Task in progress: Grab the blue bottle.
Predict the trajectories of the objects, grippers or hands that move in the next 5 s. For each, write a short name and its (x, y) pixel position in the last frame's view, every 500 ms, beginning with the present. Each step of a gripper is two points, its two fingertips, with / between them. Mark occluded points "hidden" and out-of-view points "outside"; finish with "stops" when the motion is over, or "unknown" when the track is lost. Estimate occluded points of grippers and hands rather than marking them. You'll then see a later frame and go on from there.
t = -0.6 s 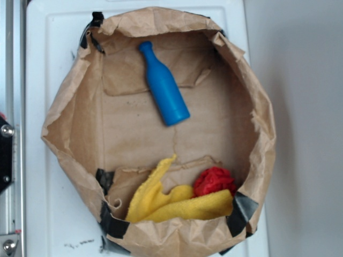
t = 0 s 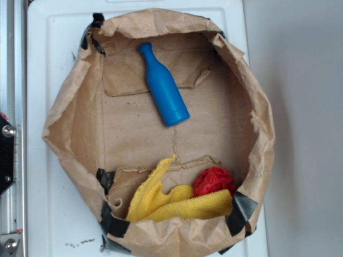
blue bottle: (165, 87) hidden hidden hidden (165, 87) (165, 87) (162, 85) (157, 82) (149, 82) (137, 79) hidden
black robot gripper: outside outside outside (124, 191)/(186, 162) (157, 143)/(213, 117) (176, 129)/(229, 104) (169, 109)/(216, 86) (142, 92)/(175, 74) (136, 90)/(162, 77) (126, 95)/(155, 83) (140, 144)/(174, 134)

